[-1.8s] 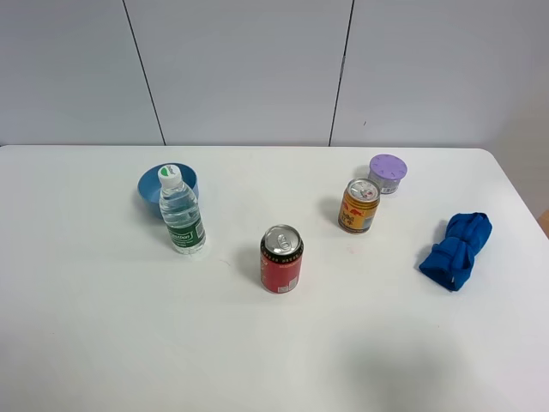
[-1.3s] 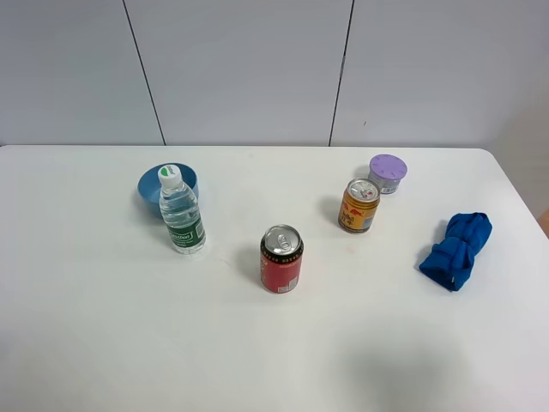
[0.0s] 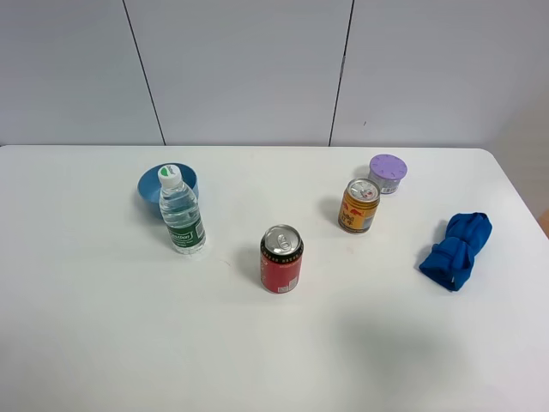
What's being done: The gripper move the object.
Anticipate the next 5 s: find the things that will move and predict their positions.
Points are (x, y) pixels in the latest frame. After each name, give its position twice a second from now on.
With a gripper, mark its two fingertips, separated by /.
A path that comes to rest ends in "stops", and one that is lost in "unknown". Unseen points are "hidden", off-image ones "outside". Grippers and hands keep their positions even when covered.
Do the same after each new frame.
rolled blue cloth: (456, 251) (456, 251) (456, 251) (456, 251) (456, 251) (456, 251) (456, 251) (454, 248) (469, 236) (470, 205) (431, 130)
black robot gripper: outside (499, 210)/(547, 245) (487, 210)/(547, 245) (477, 205)/(547, 241) (468, 206)/(539, 243) (445, 219)/(509, 254) (427, 229)/(483, 262) (433, 236)/(466, 256) (460, 226)/(475, 235) (457, 202)/(469, 200) (416, 138)/(426, 128)

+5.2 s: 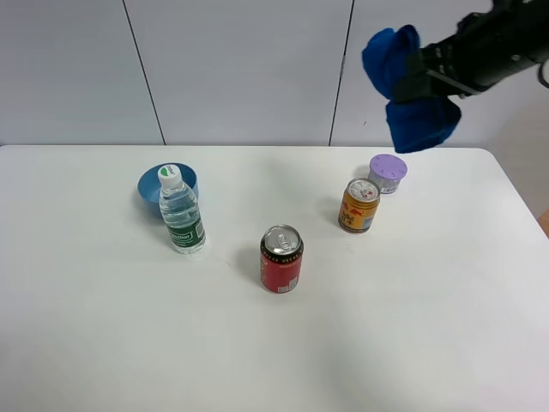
rolled blue cloth: (409, 89) (328, 138) (267, 178) (268, 188) (270, 190) stops
black robot gripper: (395, 100)/(405, 89) (317, 145)/(327, 137) (258, 182)/(269, 176) (258, 190)/(275, 182) (256, 186)/(290, 173) (256, 179)/(308, 161) (307, 114)/(370, 89) (396, 58)/(468, 26) (468, 34)/(542, 0) outside outside

